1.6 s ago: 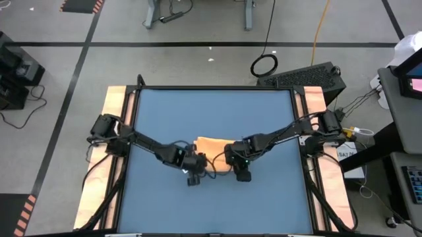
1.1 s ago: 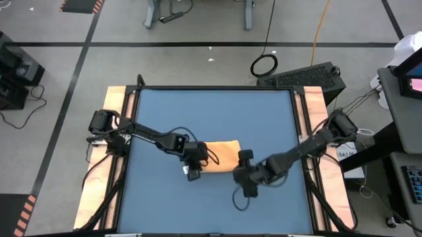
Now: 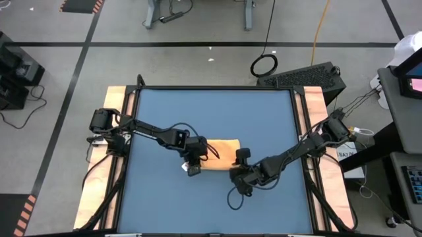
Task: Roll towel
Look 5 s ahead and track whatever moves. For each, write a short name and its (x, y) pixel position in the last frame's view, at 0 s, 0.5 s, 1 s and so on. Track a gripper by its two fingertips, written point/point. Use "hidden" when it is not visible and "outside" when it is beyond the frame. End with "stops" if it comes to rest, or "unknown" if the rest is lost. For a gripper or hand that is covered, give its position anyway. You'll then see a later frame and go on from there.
robot's left gripper: (200, 164)/(200, 166) (200, 164)/(200, 166) (200, 165)/(200, 167) (199, 166)/(199, 167) (199, 165)/(200, 167) (200, 162)/(200, 164) (195, 154)/(196, 166) (199, 166)/(198, 181) (198, 167)/(197, 180) (201, 166)/(201, 181) (201, 163)/(201, 174)
robot's right gripper: (234, 173)/(233, 164) (235, 171)/(235, 163) (234, 167)/(233, 157) (234, 163)/(233, 154) (234, 163)/(232, 152) (234, 165)/(232, 156) (234, 170)/(234, 168) (233, 174)/(233, 172) stops

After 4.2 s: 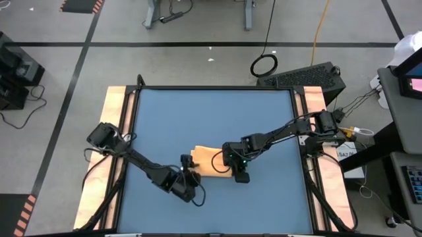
robot's right gripper: (234, 175)/(233, 173) (233, 175)/(233, 173) (235, 175)/(235, 173) (239, 170)/(238, 163) (236, 176)/(236, 166) (234, 171)/(234, 162) (232, 171)/(232, 160) (233, 172)/(232, 164) stops

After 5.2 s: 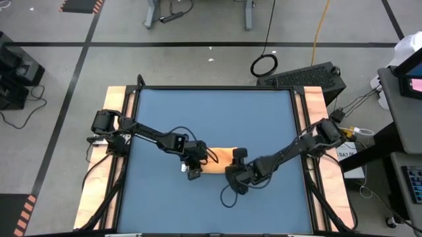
robot's left gripper: (200, 171)/(200, 172) (200, 167)/(201, 173) (188, 158)/(188, 172) (198, 166)/(197, 179) (198, 159)/(199, 169) (198, 157)/(198, 170) (198, 162)/(198, 167) (198, 166)/(198, 168) (197, 169)/(197, 171) (197, 168)/(197, 170) (194, 156)/(195, 166)
robot's right gripper: (231, 172)/(231, 164) (229, 168)/(229, 165) (228, 165)/(227, 163) (227, 164)/(227, 163) (228, 165)/(227, 163) (228, 165)/(227, 163) (229, 162)/(229, 160) (235, 166)/(234, 157) (234, 173)/(232, 160) stops

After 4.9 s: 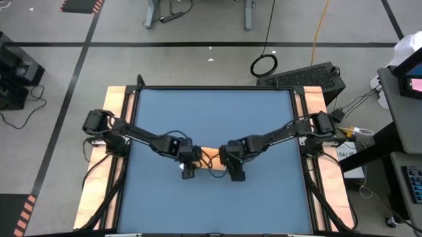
robot's left gripper: (196, 159)/(196, 168) (195, 156)/(196, 169) (195, 159)/(194, 170) (198, 157)/(198, 166) (197, 157)/(198, 164) (198, 161)/(198, 163) (198, 159)/(198, 161) (196, 159)/(196, 161) (196, 159)/(196, 161) (197, 154)/(198, 158) (195, 145)/(195, 156)
robot's right gripper: (231, 171)/(231, 165) (231, 166)/(231, 164) (231, 164)/(231, 162) (231, 165)/(231, 162) (232, 164)/(232, 162) (237, 161)/(236, 153) (234, 167)/(234, 158) (232, 163)/(232, 153) (231, 164)/(231, 155) (231, 163)/(231, 159) (230, 161)/(230, 159)

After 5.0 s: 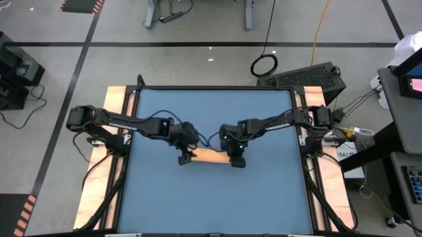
robot's left gripper: (195, 145)/(195, 156) (197, 148)/(197, 155) (195, 151)/(196, 164) (195, 156)/(195, 158) (196, 155)/(196, 157) (196, 157)/(196, 158) (196, 160)/(196, 162) (197, 158)/(197, 160) (193, 148)/(194, 156) (211, 148)/(211, 159) (214, 154)/(214, 155)
robot's right gripper: (230, 161)/(230, 159) (231, 161)/(231, 159) (231, 161)/(231, 159) (232, 161)/(232, 159) (235, 158)/(234, 153) (225, 163)/(223, 158) (222, 158)/(222, 158) (217, 158)/(217, 158) stops

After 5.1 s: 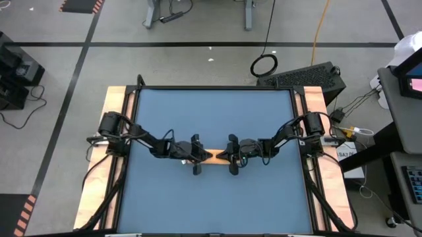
robot's left gripper: (213, 155)/(213, 156) (207, 156)/(207, 156) (207, 157)/(207, 158) (201, 158)/(201, 159) (199, 159)/(199, 159) (195, 156)/(195, 157) (187, 146)/(187, 146) (185, 145)/(185, 145) (181, 147)/(181, 147) (179, 146)/(179, 146) (177, 143)/(177, 144)
robot's right gripper: (217, 156)/(217, 156) (218, 156)/(218, 156) (216, 154)/(216, 154) (218, 155)/(218, 155) (226, 159)/(226, 159) (226, 160)/(226, 160) (243, 158)/(243, 158) (256, 155)/(256, 155) (258, 155)/(258, 155) (259, 155)/(259, 155) (261, 154)/(261, 154)

